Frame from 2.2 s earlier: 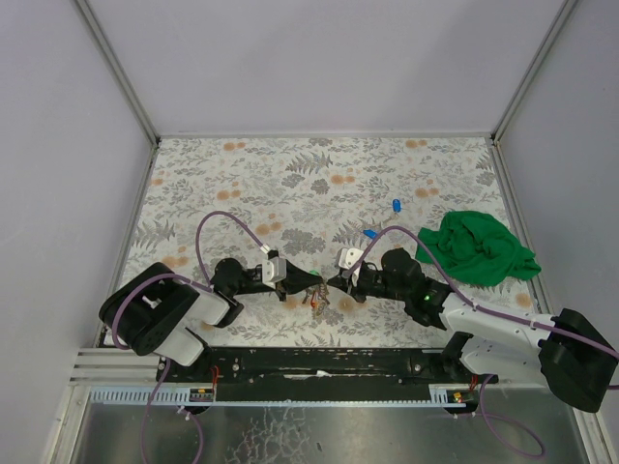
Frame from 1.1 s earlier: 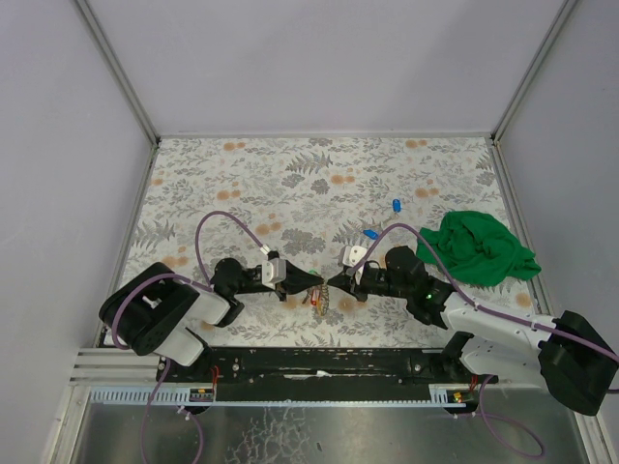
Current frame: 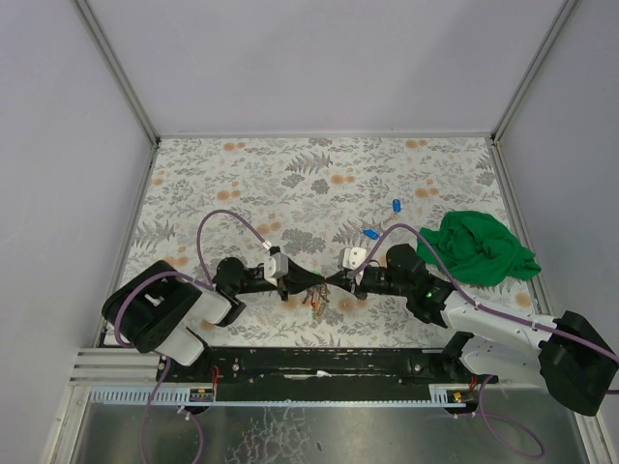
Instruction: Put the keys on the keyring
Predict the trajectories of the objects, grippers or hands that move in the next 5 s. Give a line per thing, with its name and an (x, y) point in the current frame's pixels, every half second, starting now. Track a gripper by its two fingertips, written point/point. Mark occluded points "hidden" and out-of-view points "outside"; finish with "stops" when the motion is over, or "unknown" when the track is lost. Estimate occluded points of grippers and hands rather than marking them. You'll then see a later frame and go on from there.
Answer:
keyring with coloured tags: (317, 296) (319, 292) (316, 283) (320, 287) (312, 287) (309, 287) (310, 287) (310, 289) (310, 296) (309, 302) (311, 303)
key with green tag: (320, 276) (325, 277) (328, 283) (334, 279) (355, 300) (359, 296) (353, 284) (351, 279) hidden hidden hidden
robot's left gripper: (325, 277)/(325, 277) (325, 268)/(325, 268) (321, 258)/(321, 258) (319, 262)/(319, 262) (310, 265)/(310, 265) (307, 264)/(307, 264) (307, 265)/(307, 265) (308, 267)/(308, 267) (310, 275)/(310, 275) (312, 281)/(312, 281) (314, 286)/(314, 286)
robot's right gripper: (325, 280)/(325, 280) (326, 273)/(326, 273) (327, 279)/(327, 279) (330, 275)/(330, 275) (352, 295)/(352, 295) (366, 289)/(366, 289) (355, 272)/(355, 272) (347, 270)/(355, 265) (326, 278)/(330, 270) (316, 290)/(317, 284) (314, 293)/(314, 289)

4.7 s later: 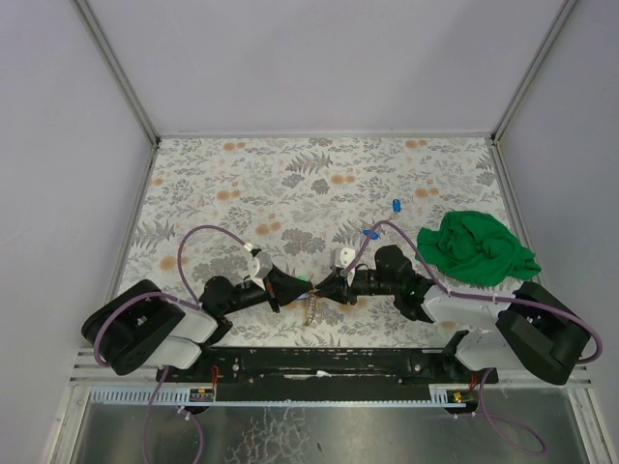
keyring with coloured tags: (309, 303) (312, 304) (310, 303) (311, 299) (315, 300) (308, 299) (301, 298) (299, 293) (298, 291) (295, 287) (294, 287)
robot's left gripper: (313, 283)/(313, 283) (314, 287)/(314, 287) (312, 284)/(313, 286) (308, 282)/(310, 284) (315, 283)/(316, 286) (318, 282)/(318, 284) (304, 269)/(305, 269) (297, 275)/(299, 276) (301, 290)/(303, 291) (303, 297)/(304, 297) (303, 297)/(304, 297)
robot's right gripper: (315, 293)/(315, 288) (313, 292)/(313, 292) (312, 290)/(312, 290) (318, 283)/(318, 283) (324, 287)/(324, 287) (322, 286)/(322, 286) (317, 290)/(317, 290) (319, 287)/(321, 282) (323, 304)/(327, 299) (309, 315)/(313, 309) (305, 319)/(309, 312)

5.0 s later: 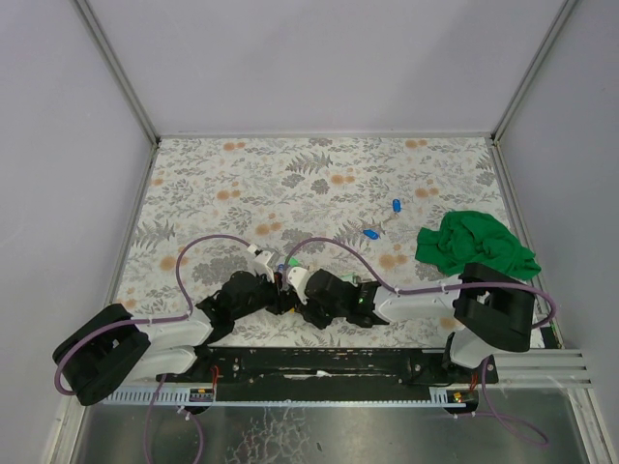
keyring with coloured tags: (294, 287) (294, 287) (295, 286) (296, 284) (299, 286) (305, 294) (306, 294) (308, 294) stops
robot's left gripper: (303, 297)/(304, 297) (303, 297)/(304, 297) (301, 292)/(302, 293) (307, 293)/(308, 294) (309, 287)/(309, 288) (305, 275)/(305, 275) (305, 274)/(305, 274) (309, 278)/(310, 279) stops
robot's right gripper: (305, 318)/(309, 311) (306, 314)/(308, 309) (317, 298)/(317, 298) (311, 289)/(311, 289) (309, 280)/(309, 280) (310, 272)/(310, 272) (312, 270)/(312, 270) (312, 272)/(312, 272) (310, 274)/(310, 274) stops

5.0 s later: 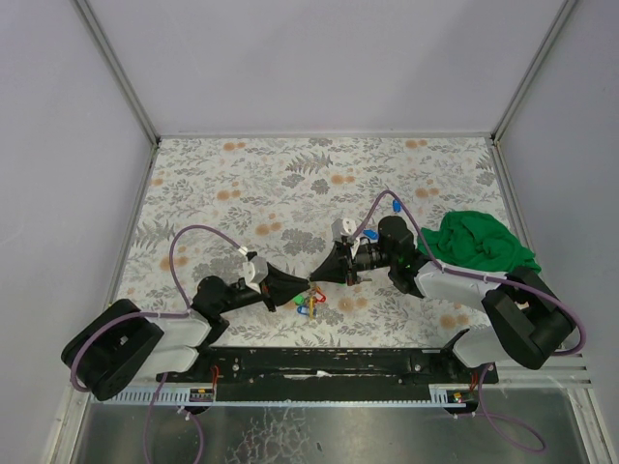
robot's left gripper: (310, 281)/(310, 283) (309, 281)/(310, 283) (309, 275)/(310, 277) (311, 278)/(311, 278) (312, 265)/(312, 265) (307, 268)/(307, 268) (303, 281)/(303, 281) (306, 282)/(306, 282) (307, 281)/(307, 281) (308, 280)/(308, 280) (304, 274)/(306, 277)
robot's right gripper: (310, 277)/(310, 277) (310, 279)/(310, 279) (310, 280)/(310, 280) (311, 280)/(311, 280) (325, 281)/(325, 273) (326, 277)/(327, 267) (316, 278)/(316, 267) (309, 279)/(308, 272) (308, 281)/(308, 279) (308, 279)/(308, 279) (309, 274)/(309, 274)

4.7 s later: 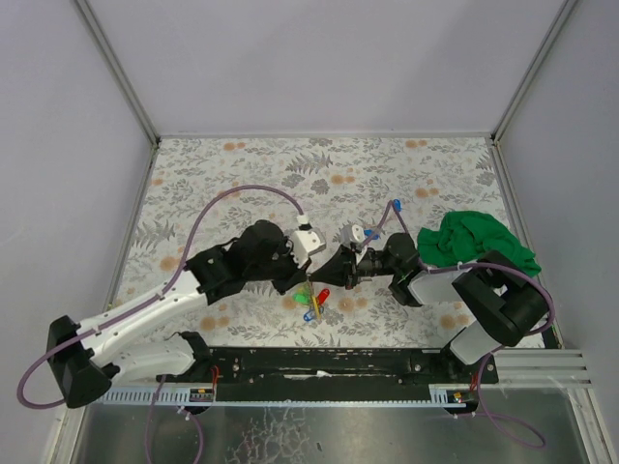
robot's left gripper: (307, 276)/(308, 279) (304, 272)/(307, 275) (301, 275)/(304, 279) (303, 275)/(304, 280) (305, 277)/(306, 282) (308, 274)/(309, 277) (310, 275)/(310, 275) (308, 260)/(308, 260) (313, 264)/(313, 264) (314, 270)/(314, 270) (317, 269)/(317, 269)
robot's right gripper: (309, 277)/(309, 277) (309, 272)/(309, 272) (309, 273)/(309, 273) (309, 274)/(309, 274) (310, 275)/(310, 275) (310, 277)/(310, 277) (310, 276)/(310, 276) (321, 274)/(322, 265) (321, 271)/(322, 263) (316, 271)/(316, 266) (316, 270)/(316, 268)

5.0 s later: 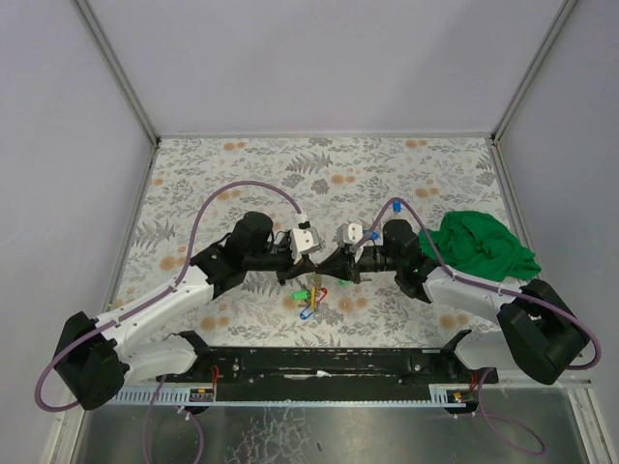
robot's right gripper: (316, 270)/(316, 268) (316, 270)/(316, 270) (314, 269)/(314, 269) (313, 271)/(313, 271) (313, 273)/(313, 273) (322, 272)/(323, 264) (350, 276)/(355, 271) (357, 275)/(362, 273) (352, 271)/(356, 270) stops

